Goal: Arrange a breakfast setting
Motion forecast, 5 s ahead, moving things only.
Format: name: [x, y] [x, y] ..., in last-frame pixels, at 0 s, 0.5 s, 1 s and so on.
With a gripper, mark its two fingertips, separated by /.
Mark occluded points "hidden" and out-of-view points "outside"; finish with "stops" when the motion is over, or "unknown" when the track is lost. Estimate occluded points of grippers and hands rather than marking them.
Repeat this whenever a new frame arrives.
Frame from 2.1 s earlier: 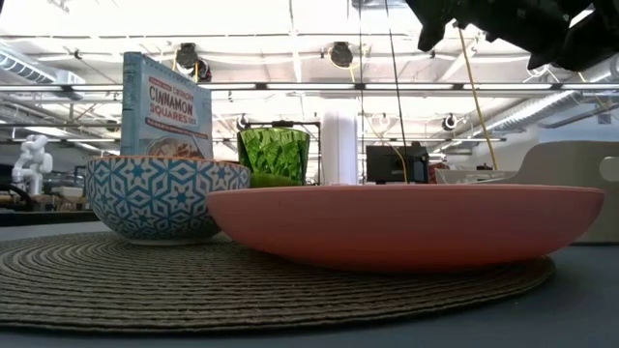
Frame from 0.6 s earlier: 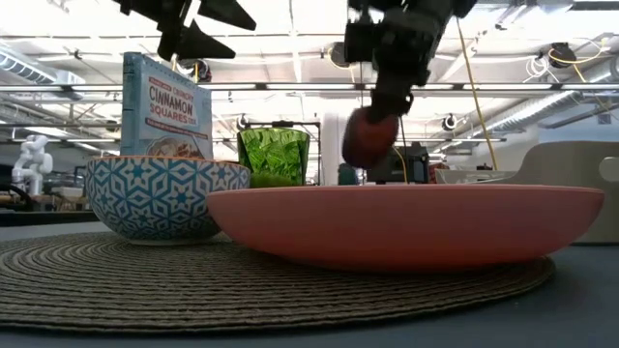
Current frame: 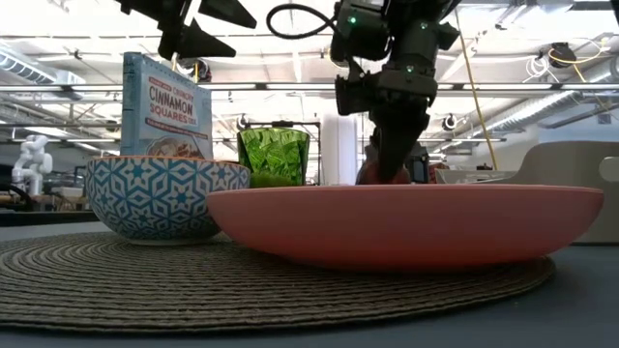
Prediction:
dark red apple: [382, 184] [384, 190] [381, 190] [379, 190] [374, 190] stops
robot's right gripper: [389, 177]/[387, 181] [390, 182]/[388, 185] [385, 181]/[383, 185] [385, 181]/[383, 185] [381, 180]/[379, 184] [377, 179]/[376, 184] [373, 177]/[372, 182] [363, 174]/[362, 179] [362, 173]/[361, 179] [360, 172]/[358, 177] [351, 165]/[349, 171]

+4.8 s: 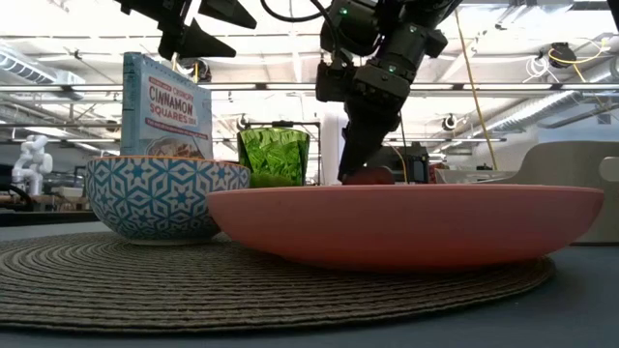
robot's left gripper: [238, 53]/[257, 25] [238, 53]/[257, 25] [242, 47]/[264, 9] [225, 98]/[253, 59] [184, 136]/[222, 112] [196, 157]/[236, 138] [203, 155]/[230, 143] [211, 151]/[224, 145] [214, 149]/[220, 147] [218, 148]/[219, 147] [219, 147]/[220, 146]
robot's right gripper: [352, 169]/[350, 174] [349, 142]/[346, 149] [345, 107]/[345, 118] stops

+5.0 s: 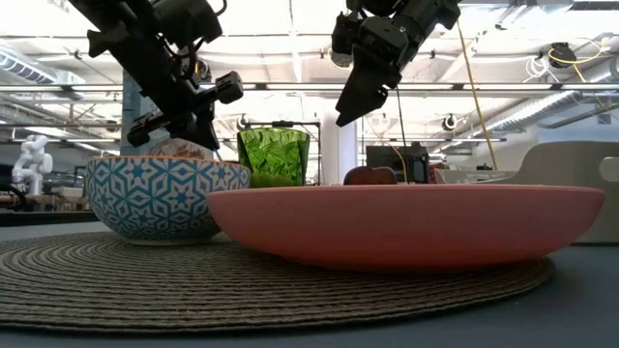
iridescent metal spoon: [224, 169] [233, 152] [239, 112] [255, 50] hidden hidden hidden hidden hidden hidden hidden
robot's left gripper: [219, 147]/[220, 146] [224, 128]/[225, 127] [223, 91]/[224, 90] [233, 26]/[234, 25] outside outside outside outside outside outside [303, 21]/outside
robot's right gripper: [345, 109]/[346, 119] [345, 109]/[346, 119] [347, 110]/[348, 121] [313, 96]/[320, 113] [297, 11]/[301, 40] outside/[304, 18] outside outside outside outside outside

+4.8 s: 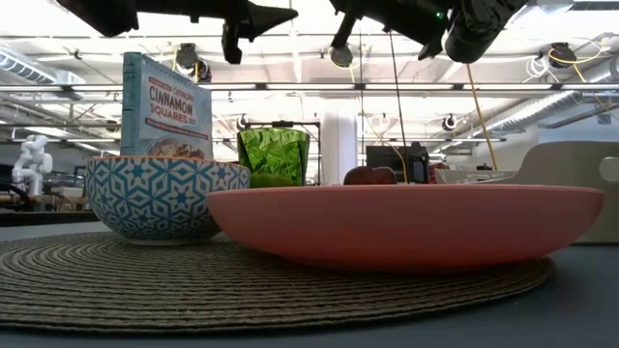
iridescent metal spoon: hidden hidden hidden [332, 33] [316, 32] [309, 30] [309, 29] [308, 26] [279, 28] [213, 42] [147, 56]
robot's left gripper: [299, 8]/outside [302, 38]/[309, 17] [301, 56]/[307, 33] [304, 52]/[309, 26] [307, 44]/[312, 19] [307, 46]/[311, 27] [309, 38]/[309, 36] [309, 37]/[309, 36] [299, 25]/[300, 24] outside [145, 58]/[145, 57]
robot's right gripper: outside outside [327, 24]/[327, 24] [330, 28]/[330, 28] [313, 27]/[313, 27] [306, 25]/[306, 25] [306, 25]/[306, 25] [307, 21]/[305, 29] [310, 19]/[304, 43] [322, 14]/[312, 39] [322, 14]/[312, 39]

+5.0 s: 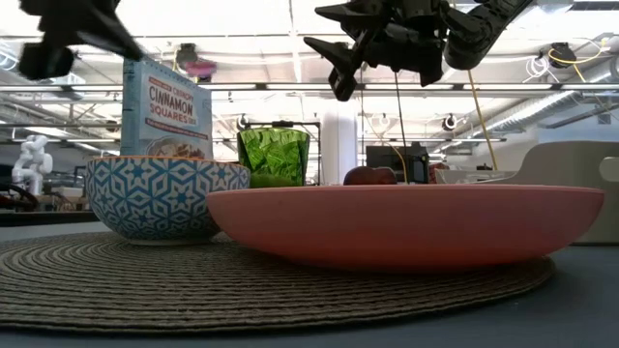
dark red apple: [370, 190] [370, 190] [370, 190] [370, 190] [370, 190] [370, 190] [370, 190] [359, 190] [352, 190] stops
iridescent metal spoon: [147, 56] [100, 121] [71, 173] [68, 206] [73, 231] [75, 234] [77, 236] [63, 236] [53, 237] stops
blue patterned bowl: [168, 198] [168, 198] [168, 198] [168, 198] [168, 198] [168, 198] [168, 198] [150, 198] [139, 198] stops
pink plate: [405, 225] [405, 225] [405, 225] [405, 225] [405, 225] [405, 225] [405, 225] [384, 226] [369, 226] stops
green faceted glass: [274, 176] [274, 176] [274, 176] [274, 176] [274, 176] [274, 176] [274, 176] [263, 176] [256, 176] stops
green fruit: [266, 197] [266, 197] [266, 197] [266, 197] [266, 197] [266, 197] [266, 197] [254, 197] [246, 197] stops
round woven placemat: [253, 278] [253, 278] [253, 278] [253, 278] [253, 278] [253, 278] [253, 278] [235, 282] [222, 284] stops
robot's left gripper: [145, 58]/[145, 57] [99, 123]/[100, 122] [77, 182]/[78, 181] [75, 219]/[76, 218] [74, 244]/[77, 242] [70, 246]/[77, 243] [64, 250]/[84, 240] [34, 238]/[57, 229] [36, 164]/[56, 152] [118, 23]/[121, 1] outside
robot's right gripper: [322, 14]/[312, 39] [322, 14]/[312, 39] [322, 14]/[312, 39] [322, 14]/[312, 38] [322, 14]/[312, 39] [322, 14]/[312, 39] [322, 14]/[312, 39] [322, 14]/[312, 39] [322, 14]/[312, 39] [336, 1]/[325, 25] outside

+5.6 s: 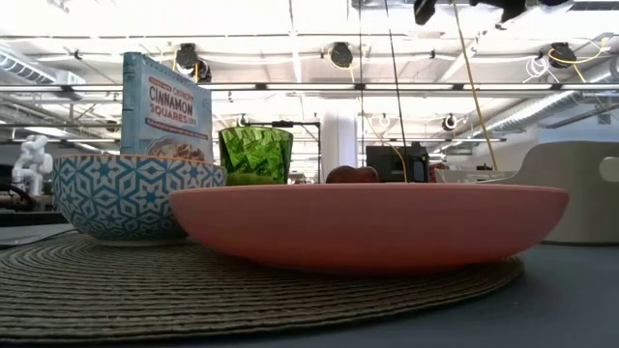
robot's left gripper: outside outside [140, 21]/[140, 14] [147, 36]/[148, 31] [156, 57]/[154, 51] [158, 75]/[155, 69] stops
robot's right gripper: outside outside outside outside outside outside [421, 10]/[421, 10] [458, 38]/[458, 38] [472, 52]/[472, 52] [482, 51]/[482, 51] [489, 60]/[489, 60]

